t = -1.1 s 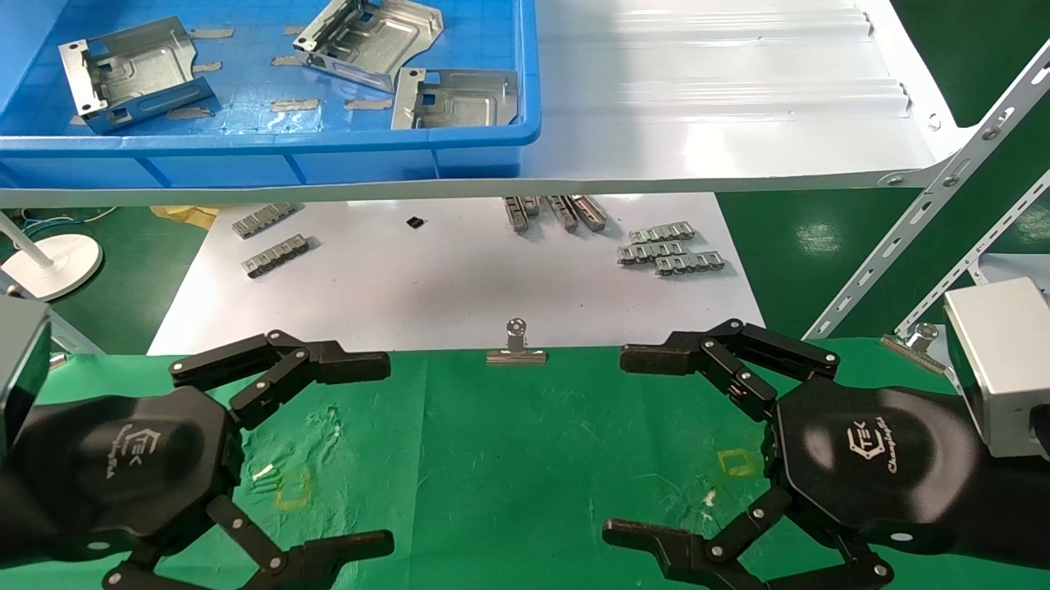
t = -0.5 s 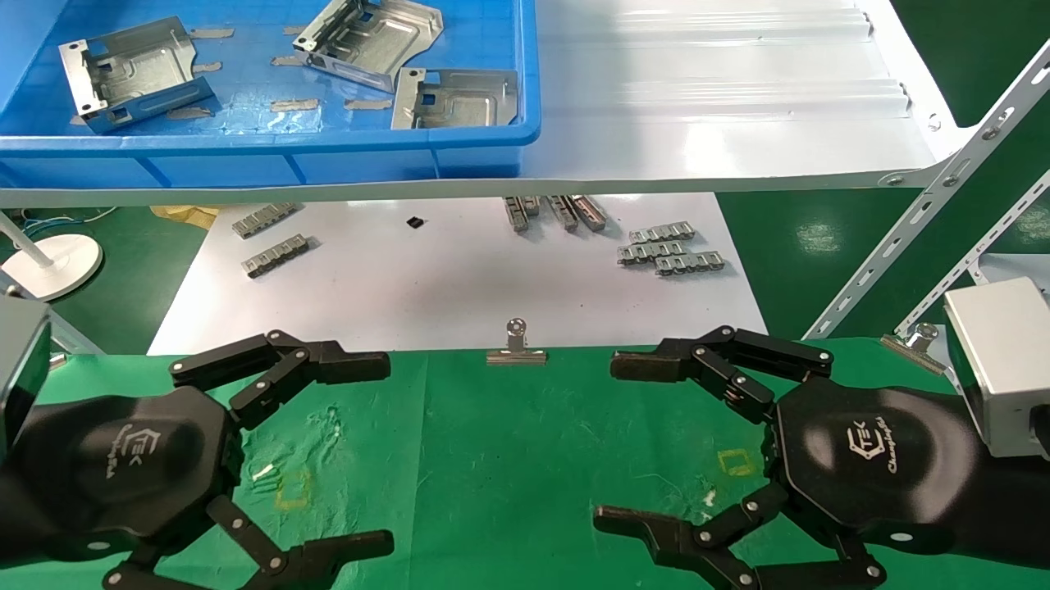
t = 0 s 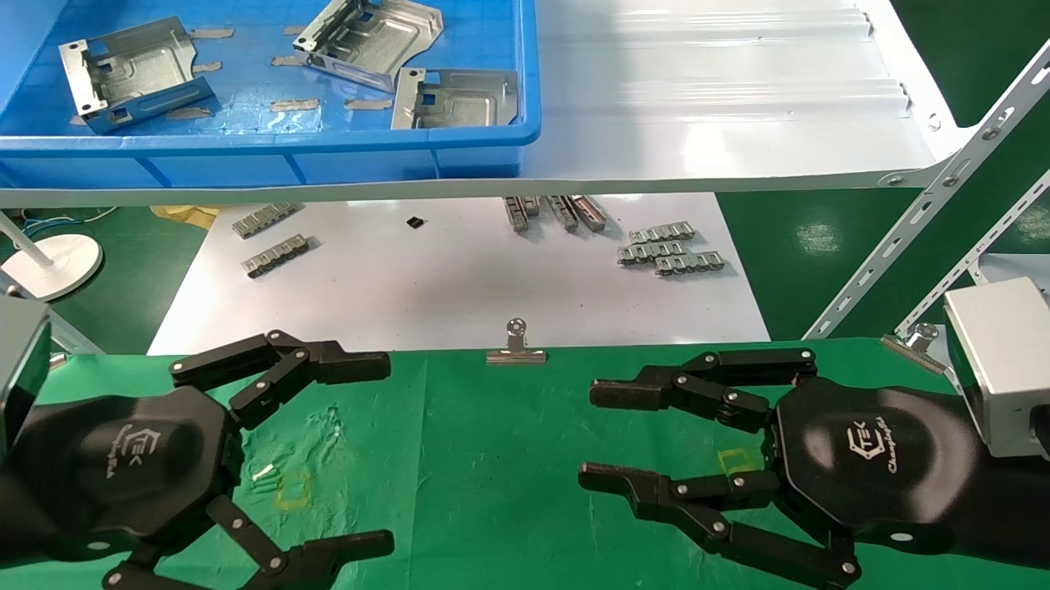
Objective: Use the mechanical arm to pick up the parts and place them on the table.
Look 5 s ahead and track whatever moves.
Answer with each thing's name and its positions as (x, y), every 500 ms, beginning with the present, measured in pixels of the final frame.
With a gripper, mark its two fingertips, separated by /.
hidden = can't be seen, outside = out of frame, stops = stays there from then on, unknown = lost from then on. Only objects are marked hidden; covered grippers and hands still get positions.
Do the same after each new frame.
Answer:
silver metal bracket: (369, 38) (369, 38) (369, 38) (369, 38) (369, 38) (371, 38) (380, 43) (393, 43) (396, 21) (359, 7) (310, 28)
silver metal bracket: (136, 74) (136, 74) (136, 74) (136, 74) (136, 74) (136, 74) (136, 74) (137, 74) (155, 74) (166, 74) (166, 74)
blue plastic bin: (254, 79) (254, 79) (254, 79) (254, 79) (254, 79) (254, 79) (254, 79) (255, 79) (275, 79) (287, 79) (287, 79)
robot's left gripper: (384, 518)/(381, 376) (384, 518)/(381, 376) (381, 366)/(363, 250) outside outside (358, 26)/outside (365, 35)/(330, 13) (360, 9)/(347, 1) outside outside outside
robot's right gripper: (589, 481)/(594, 395) (584, 449)/(585, 422) (584, 440)/(584, 431) (584, 439)/(584, 431) (584, 439)/(584, 431) (584, 439)/(584, 431) (584, 439)/(584, 431) (584, 440)/(584, 431) (584, 440)/(584, 430) (585, 460)/(588, 412) (595, 500)/(602, 381)

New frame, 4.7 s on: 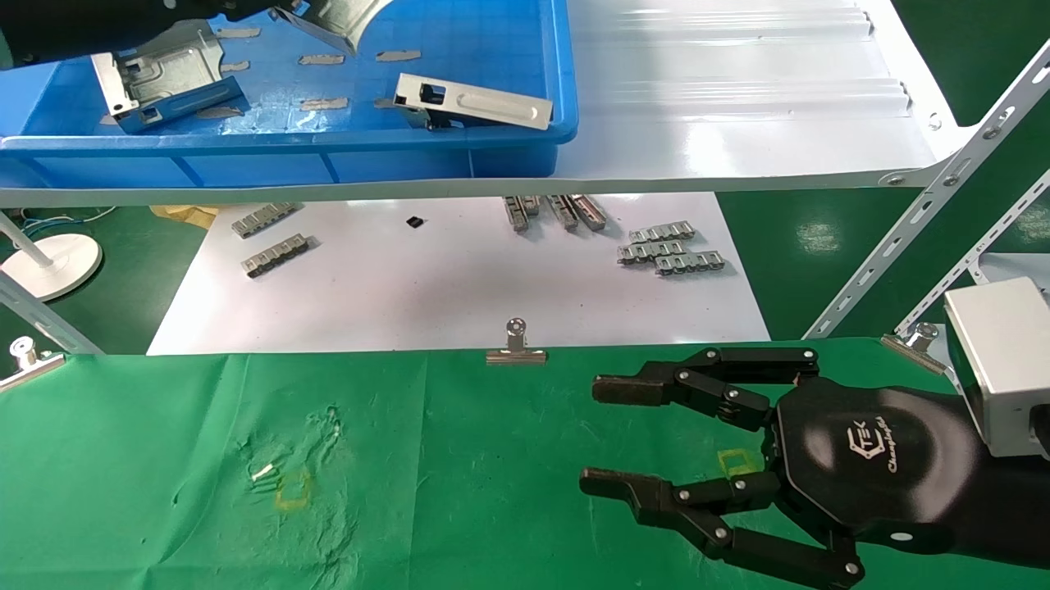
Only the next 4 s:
silver metal bracket: (336, 0) (292, 46) (240, 390) (236, 495) (248, 500) stops
robot's left gripper: outside (235, 26)/(227, 12) (235, 345)/(235, 331) (240, 431)/(242, 419) (254, 422)/(256, 401) (255, 397)/(252, 346) (268, 412)/(262, 337) (317, 417)/(307, 331) (353, 428)/(343, 332)
robot's right gripper: (587, 475)/(592, 400) (602, 515)/(609, 372) (613, 534)/(619, 361) stops

